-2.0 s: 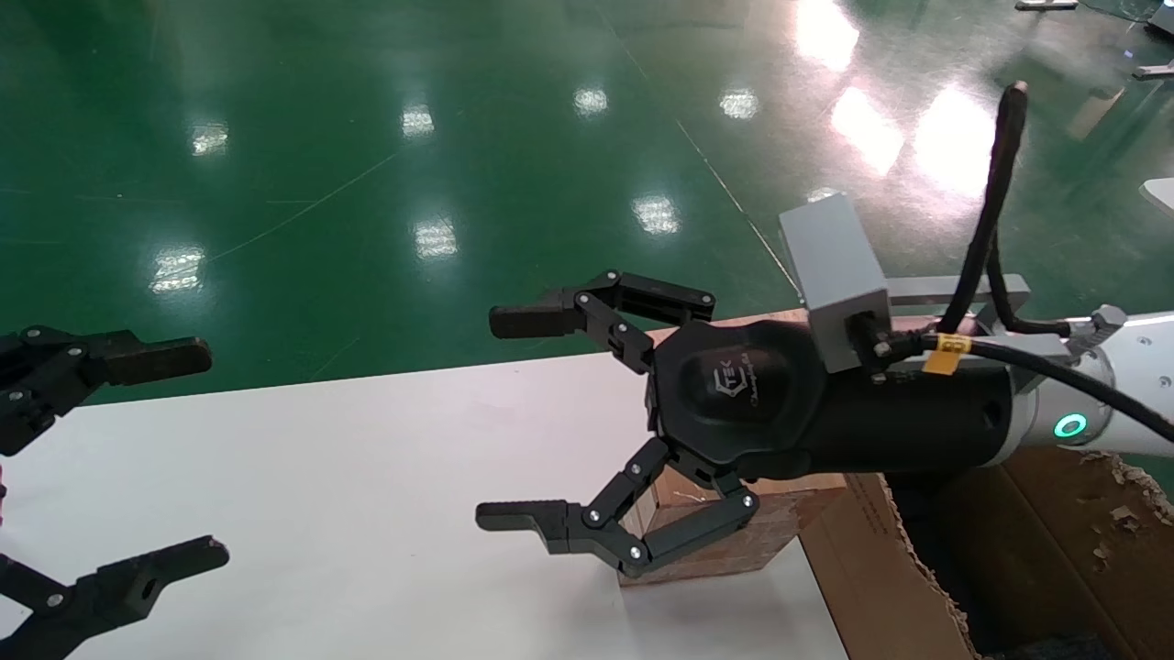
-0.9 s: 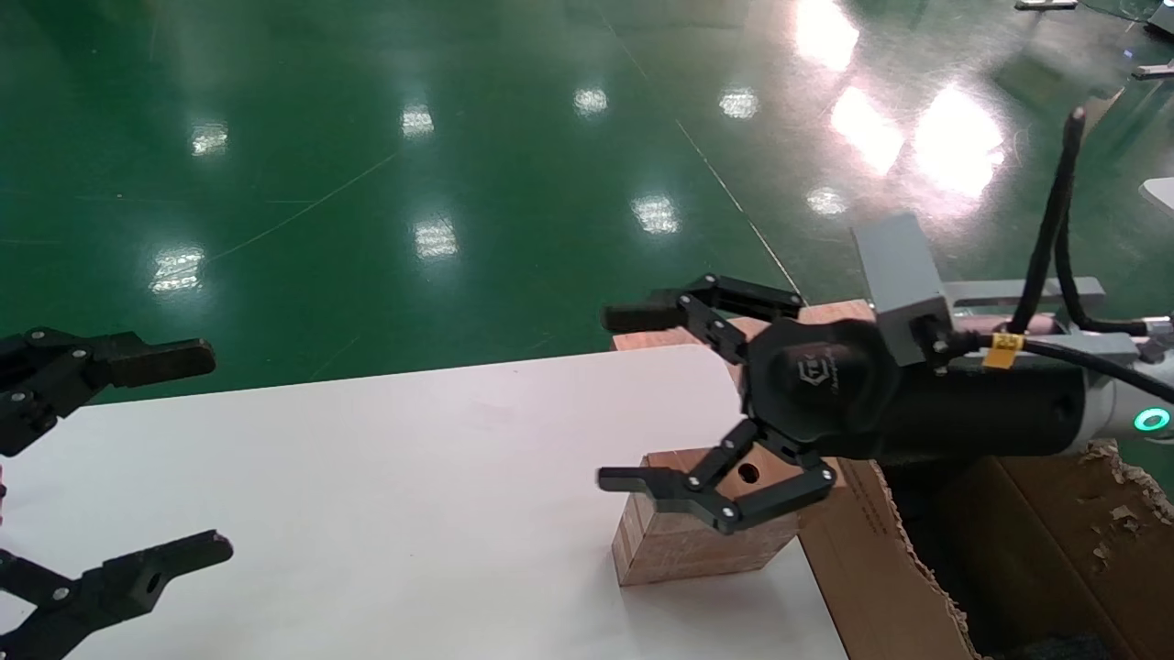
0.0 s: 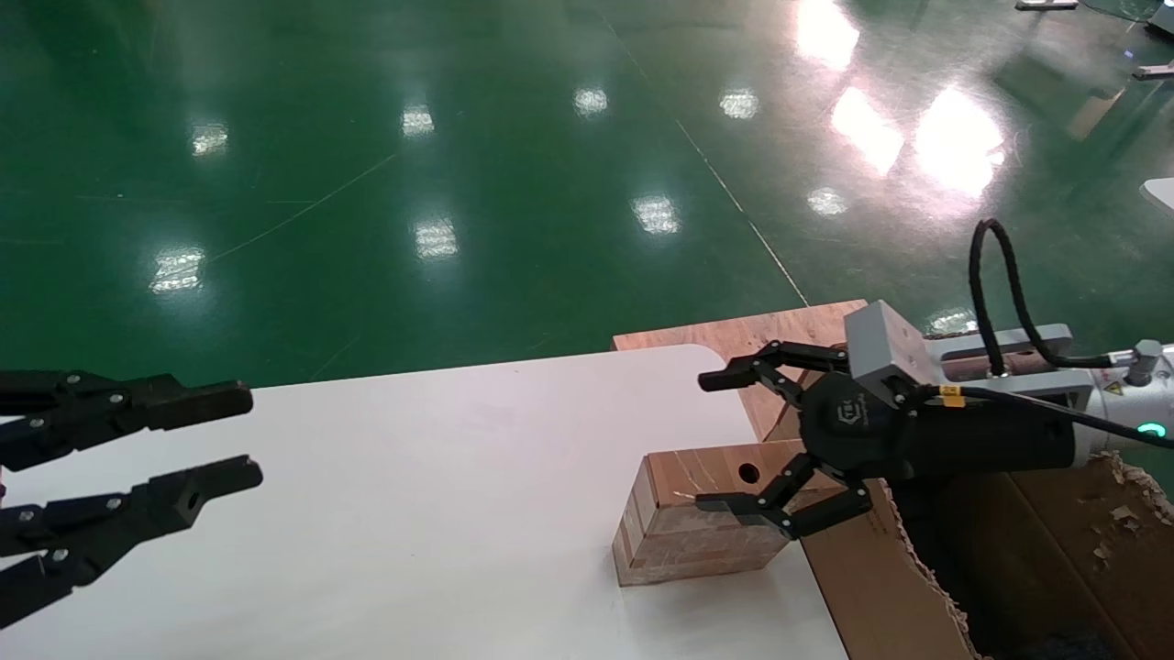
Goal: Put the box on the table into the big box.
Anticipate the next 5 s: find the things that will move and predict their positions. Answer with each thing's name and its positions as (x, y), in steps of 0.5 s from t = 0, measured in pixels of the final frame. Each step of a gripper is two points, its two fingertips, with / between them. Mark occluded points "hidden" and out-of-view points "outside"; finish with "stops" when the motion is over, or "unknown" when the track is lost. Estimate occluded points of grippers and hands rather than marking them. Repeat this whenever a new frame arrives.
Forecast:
small brown cardboard box with a hole: (719, 511) (719, 511) (719, 511) (719, 511) (719, 511) (719, 511) (719, 511) (719, 511) (716, 507) (720, 500) (825, 350)
robot's left gripper: (132, 481)/(126, 404) (138, 450)/(136, 429) (138, 444)/(137, 435) (138, 444)/(137, 435) (138, 444)/(137, 435) (138, 443)/(137, 435) (138, 443)/(137, 435) (137, 446)/(136, 432) (134, 470)/(130, 411) (116, 513)/(108, 382) (97, 539)/(89, 369)
robot's right gripper: (693, 492)/(694, 397) (700, 497)/(700, 403) (700, 513)/(702, 424) (716, 519)/(719, 437) (728, 531)/(728, 450) (733, 518)/(733, 439) (736, 517)/(735, 437) (736, 517)/(735, 438) (730, 509)/(730, 446) (724, 482)/(726, 448) (803, 335)/(812, 309)

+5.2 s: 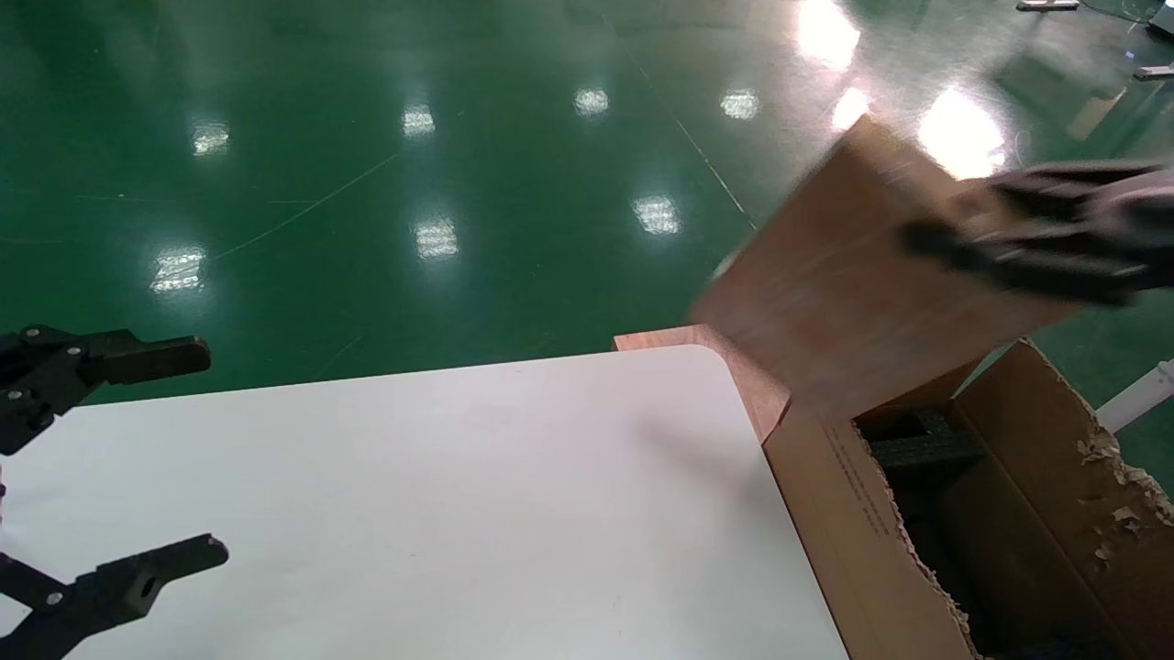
small brown cardboard box with a hole: (877, 275) (1031, 360) (1127, 419) (1131, 458) (1121, 494) (1106, 500) (1096, 503) (1087, 499) (1080, 515) (1072, 533) (1064, 545)
robot's right gripper: (919, 258)/(933, 233) outside outside outside outside (1154, 446)/outside (1140, 453)/(1167, 449) (1121, 451)/(1147, 446) (1118, 474)/(1144, 469) (1102, 498)/(1127, 494) (1089, 518)/(1114, 514)

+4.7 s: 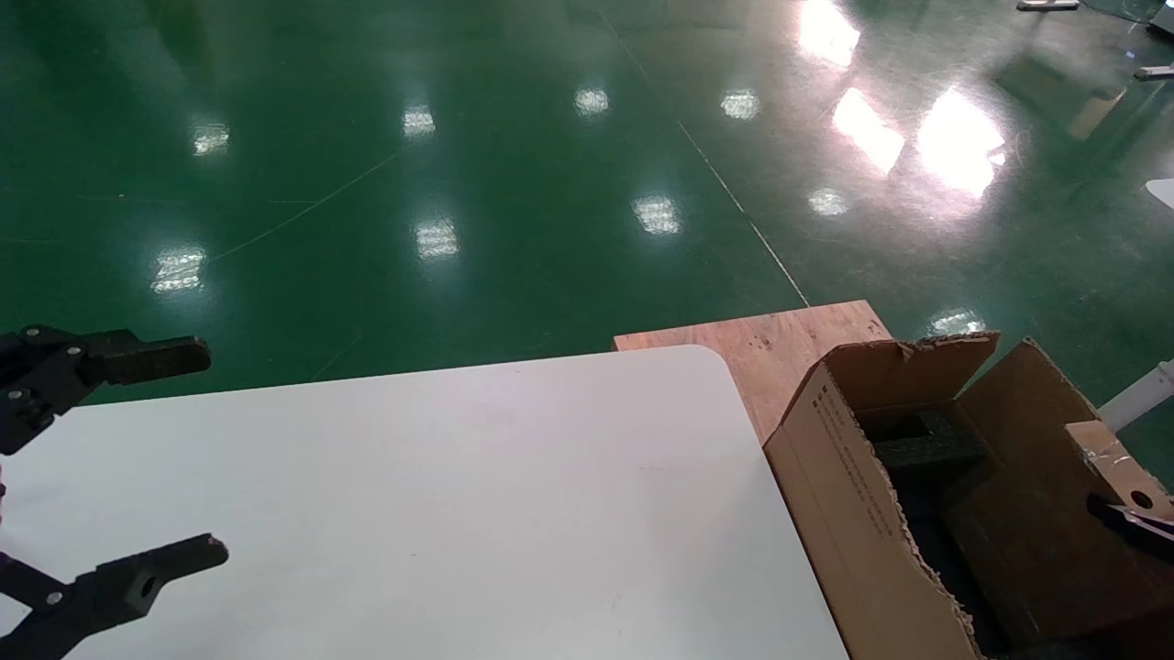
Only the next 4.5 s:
small brown cardboard box with a hole: (1068, 541) (1062, 548) (1037, 558) (1011, 568) (991, 576) stops
robot's right gripper: (1096, 508)/(1121, 505) (1085, 520)/(1109, 516) (1083, 519)/(1108, 514) (1081, 522)/(1113, 516) (1071, 519)/(1122, 509) (990, 443)/(1046, 416) (912, 362)/(967, 319) (894, 338)/(947, 288) (785, 309)/(823, 239) (633, 348)/(654, 255)

